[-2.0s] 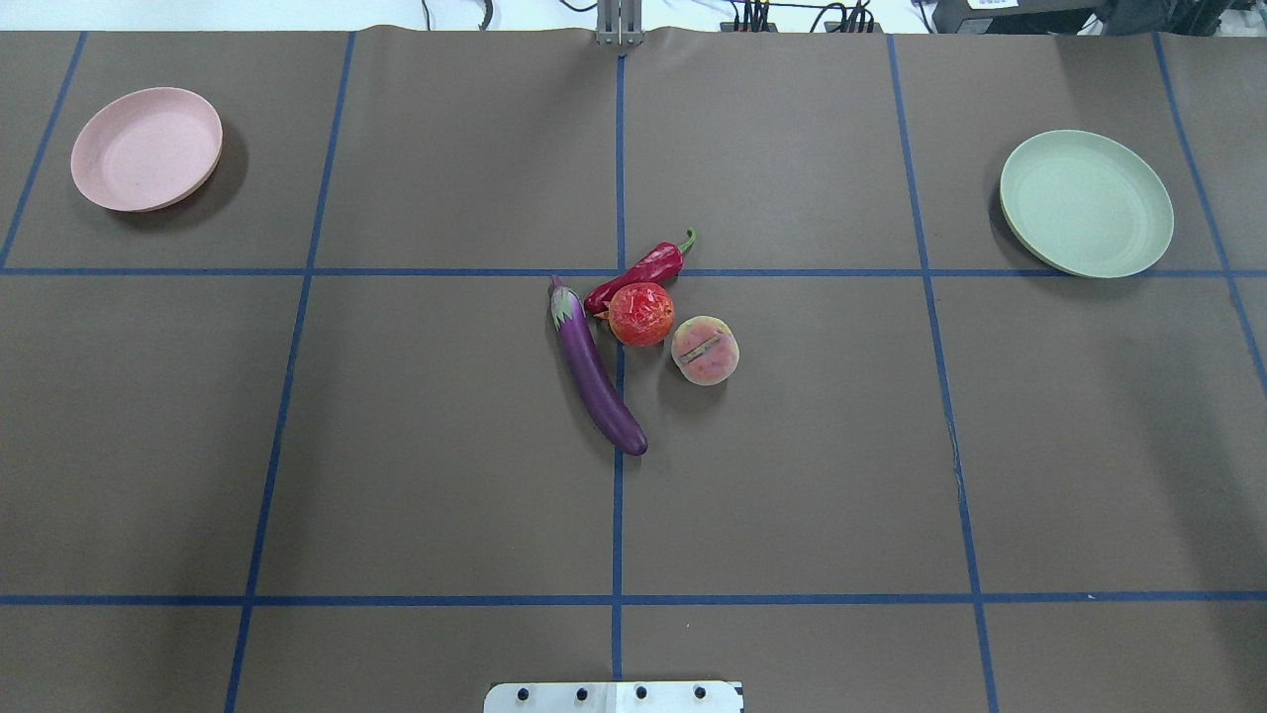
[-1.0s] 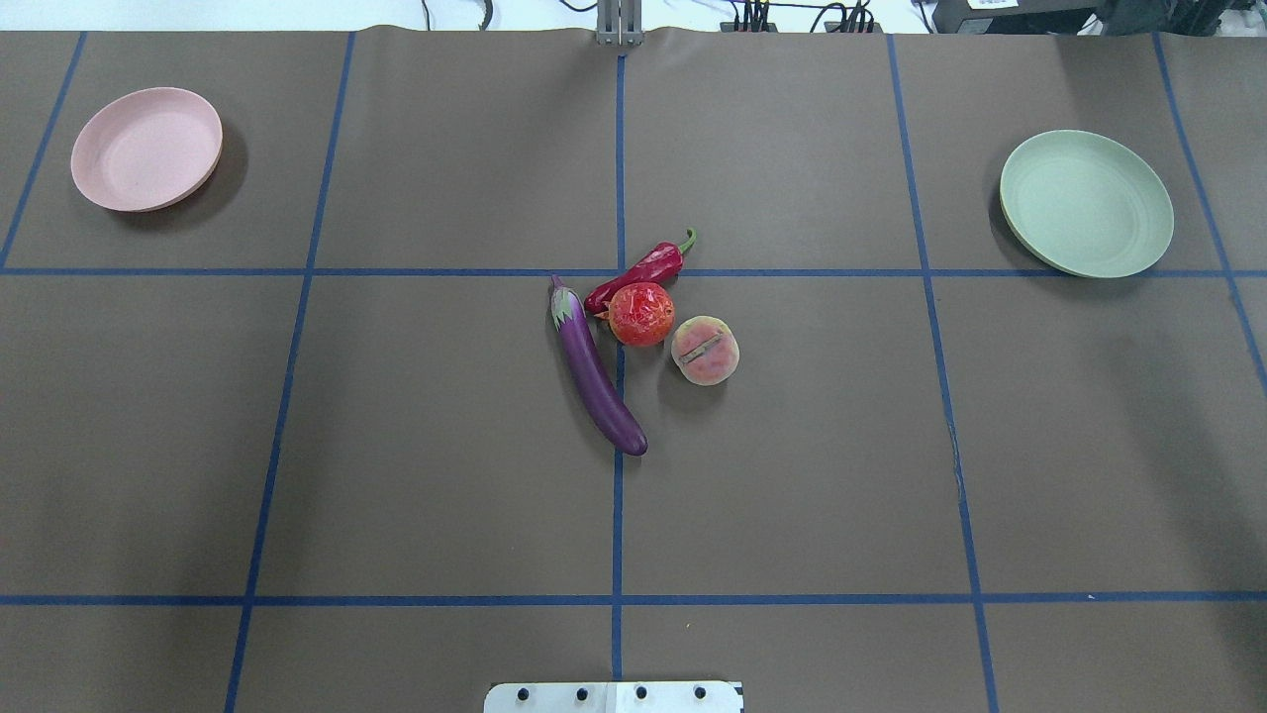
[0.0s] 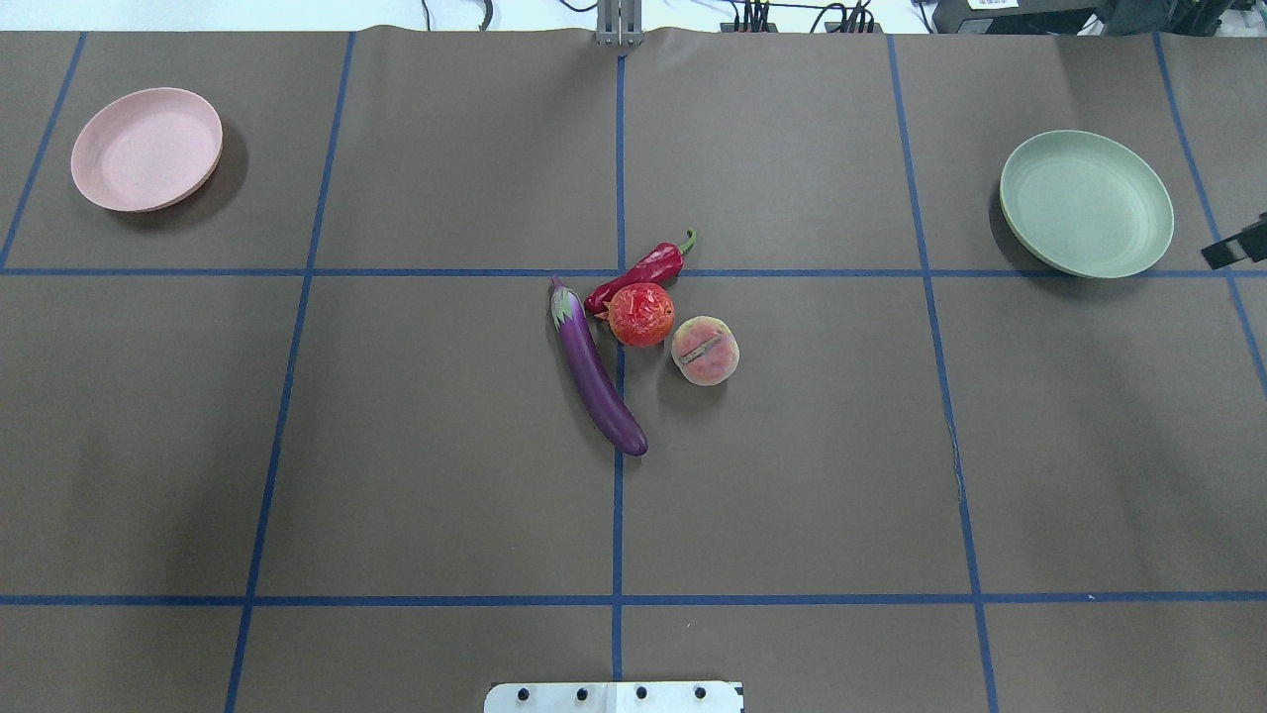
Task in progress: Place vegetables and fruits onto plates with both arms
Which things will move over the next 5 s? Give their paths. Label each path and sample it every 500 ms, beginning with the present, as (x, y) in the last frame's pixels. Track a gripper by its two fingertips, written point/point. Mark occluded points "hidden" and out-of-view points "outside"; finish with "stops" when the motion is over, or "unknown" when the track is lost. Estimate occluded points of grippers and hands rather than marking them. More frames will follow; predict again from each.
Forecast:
pink-yellow peach: (705, 351) (705, 351) (705, 351) (705, 351) (705, 351) (705, 351) (699, 330) (816, 217) (1015, 139) (1076, 166) (1061, 200)
robot's right gripper: (1208, 258)/(1261, 225) (963, 264)/(1024, 238) (736, 323)/(804, 292) (684, 347)/(749, 313) (680, 368)/(742, 332) (684, 374)/(742, 339) (679, 351)/(730, 324) (789, 246)/(839, 218) (998, 164)/(1039, 131) (1066, 188)/(1101, 159) (1044, 169)/(1093, 137)

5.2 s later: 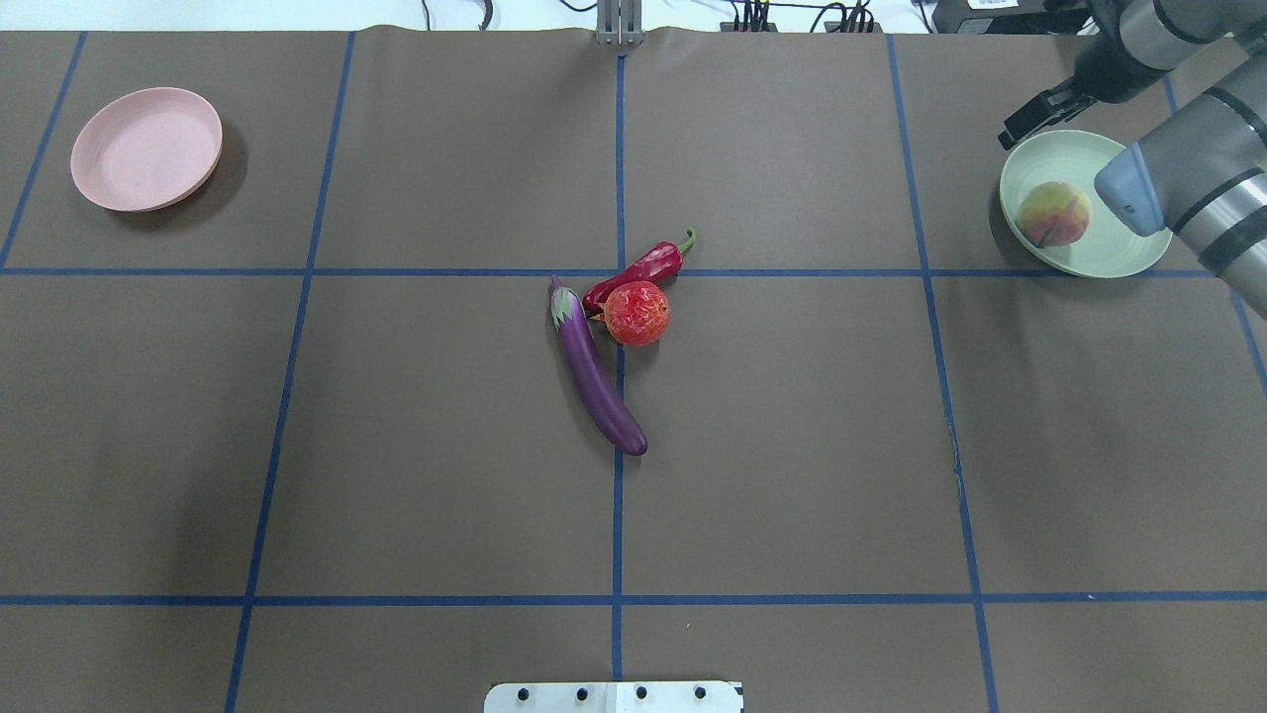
pink-yellow peach: (1053, 214) (1067, 202) (1064, 196) (1062, 192) (1063, 190) (1065, 188) (1069, 186) (1069, 186) (1119, 178) (1140, 178) (1131, 186)
red pomegranate: (636, 313) (636, 313) (636, 313) (635, 315) (634, 323) (677, 250) (867, 160) (1019, 156) (1086, 195) (1088, 205) (1073, 211)
robot's left gripper: outside outside outside outside outside outside outside outside outside outside outside/(36, 182)
robot's right gripper: (997, 148)/(1051, 122) (789, 175)/(852, 163) (621, 246)/(693, 240) (594, 308)/(664, 297) (602, 326)/(664, 312) (645, 259)/(704, 243) (833, 167)/(885, 146) (994, 163)/(1036, 142) (1065, 213)/(1105, 191) (1074, 197)/(1123, 175) (1096, 135)/(1156, 124)

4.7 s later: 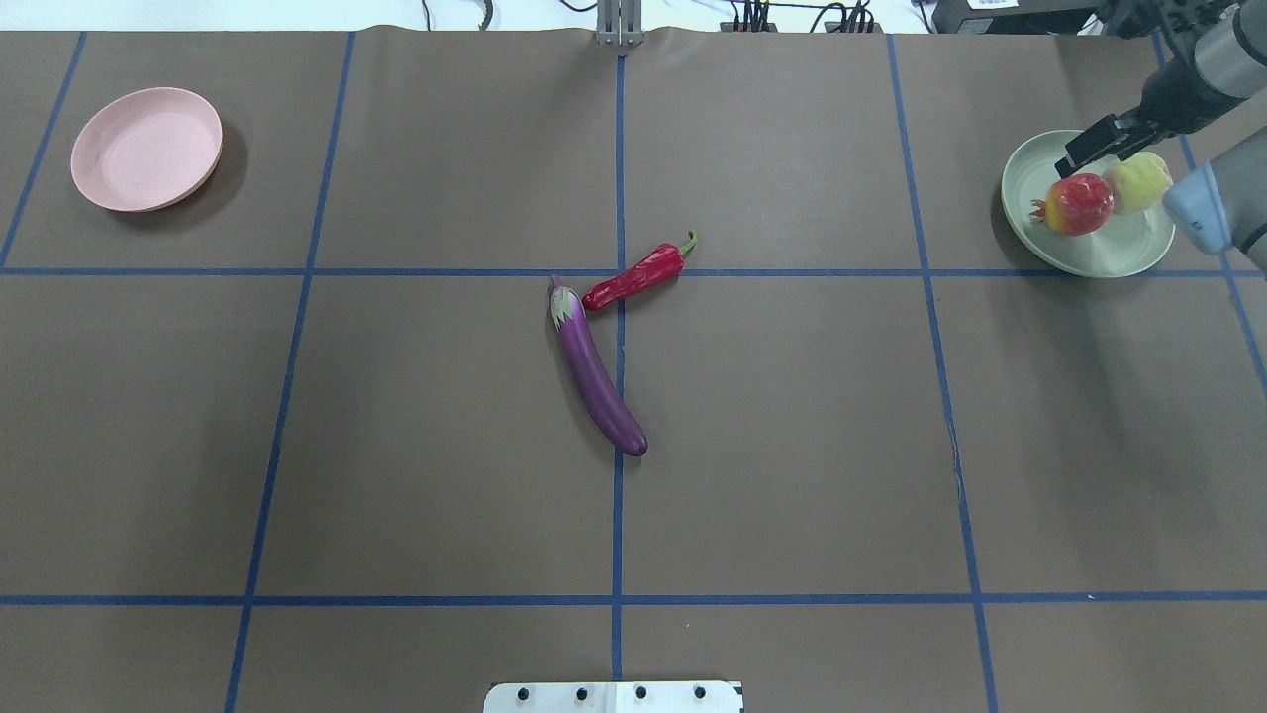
pink-yellow peach: (1138, 182) (1125, 189) (1113, 196) stops
red pomegranate: (1077, 204) (1070, 215) (1063, 226) stops
purple eggplant: (594, 372) (594, 372) (594, 372) (594, 372) (594, 372) (597, 372) (527, 304) (392, 224) (243, 162) (132, 128) (106, 145)
robot's left gripper: outside (49, 172)/(117, 175) (306, 219)/(386, 212) (482, 301)/(559, 285) (540, 359)/(610, 341) (572, 368)/(618, 356) (526, 306)/(557, 305) (338, 144)/(370, 151) (177, 66)/(203, 75) (125, 112)/(154, 123) (115, 101)/(180, 122)
robot's right gripper: (1065, 173)/(1119, 156) (1151, 127)/(1215, 117) outside outside outside outside outside stops

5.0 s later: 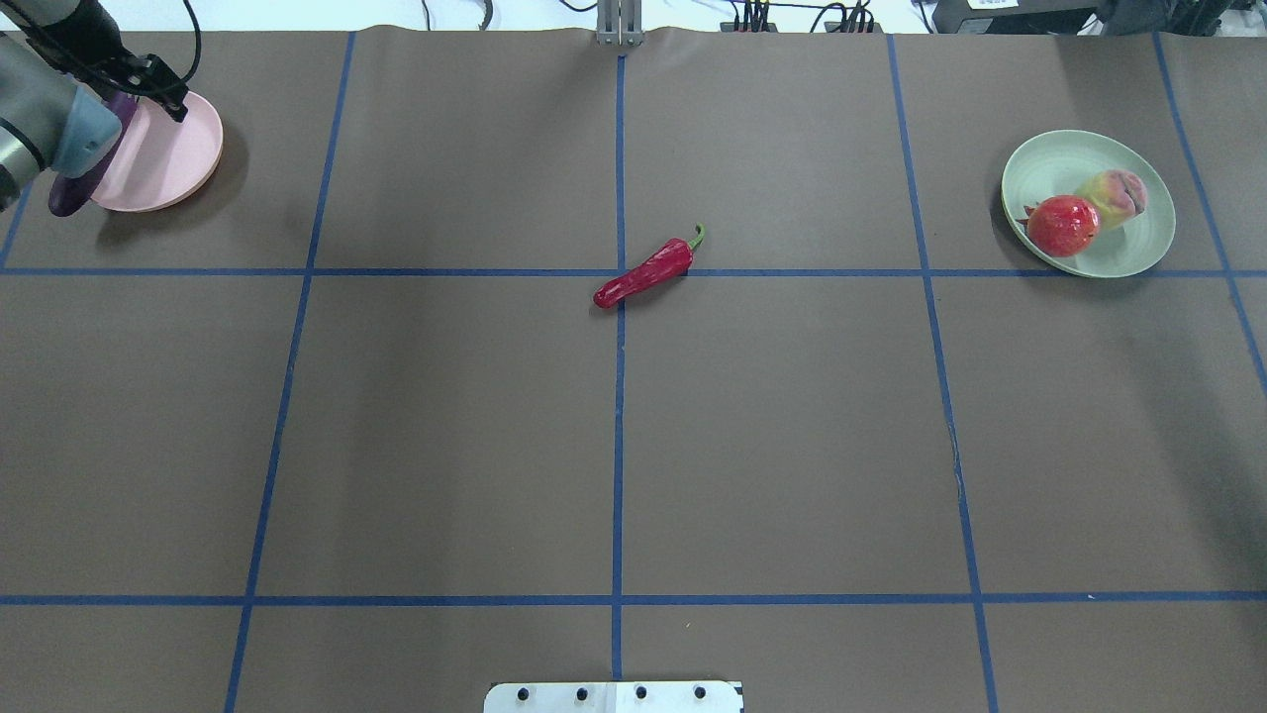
purple eggplant: (103, 145) hidden (120, 142) (127, 141) (130, 142) (131, 143) (131, 143) hidden hidden (131, 143) (129, 143)
red chili pepper: (651, 271) (651, 271) (651, 271) (651, 271) (651, 271) (651, 271) (641, 253) (540, 204) (388, 144) (237, 116) (173, 140)
robot's left gripper: (120, 99)/(185, 119) (244, 104)/(311, 119) (433, 174)/(498, 189) (556, 227)/(620, 250) (596, 248)/(658, 273) (605, 272)/(663, 296) (622, 268)/(643, 276) (582, 218)/(599, 225) (404, 149)/(420, 157) (208, 118)/(225, 123) (111, 123)/(145, 138)

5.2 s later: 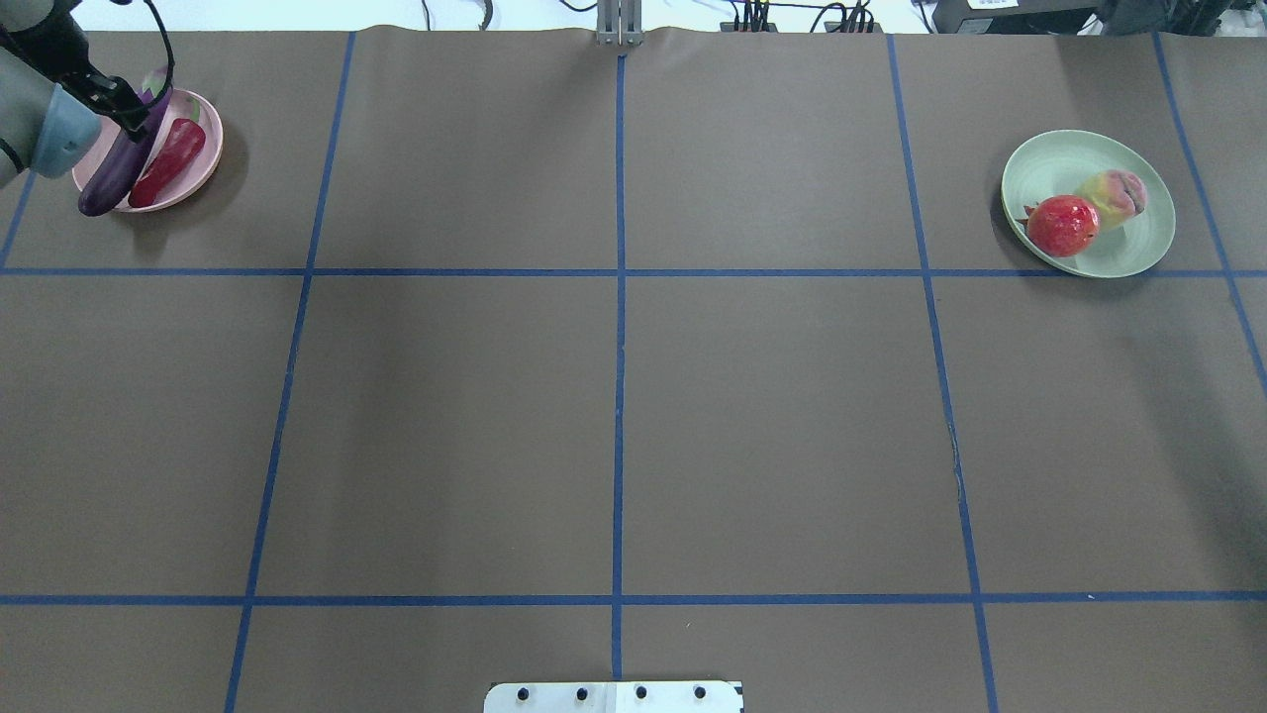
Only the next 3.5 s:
robot's left gripper: (91, 114)/(138, 137) (47, 81)/(113, 107) outside outside outside outside outside outside

